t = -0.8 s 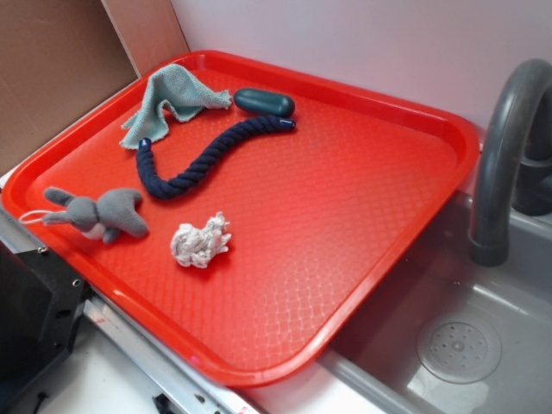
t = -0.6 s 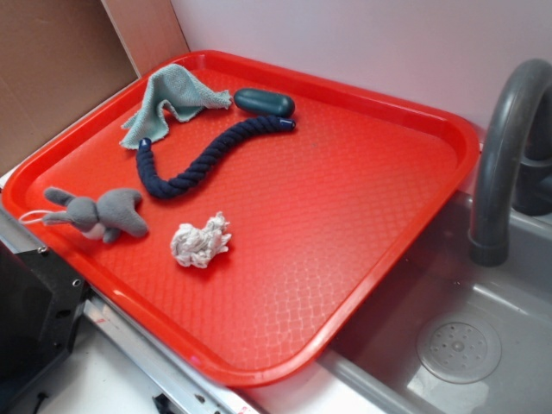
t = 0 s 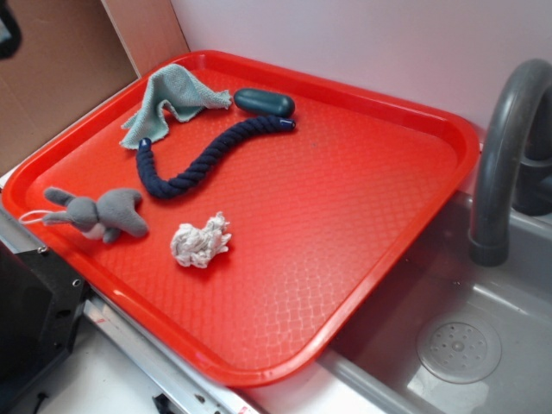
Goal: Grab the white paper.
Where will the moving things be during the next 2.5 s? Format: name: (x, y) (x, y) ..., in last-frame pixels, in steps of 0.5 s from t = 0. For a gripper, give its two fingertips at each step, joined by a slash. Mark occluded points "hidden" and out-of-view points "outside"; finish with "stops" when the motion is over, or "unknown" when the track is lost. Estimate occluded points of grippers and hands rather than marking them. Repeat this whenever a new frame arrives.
black robot gripper: outside (69, 138)/(83, 103) (126, 208)/(138, 169) (148, 234)/(160, 192) (170, 261)/(182, 216) (187, 282)/(200, 235)

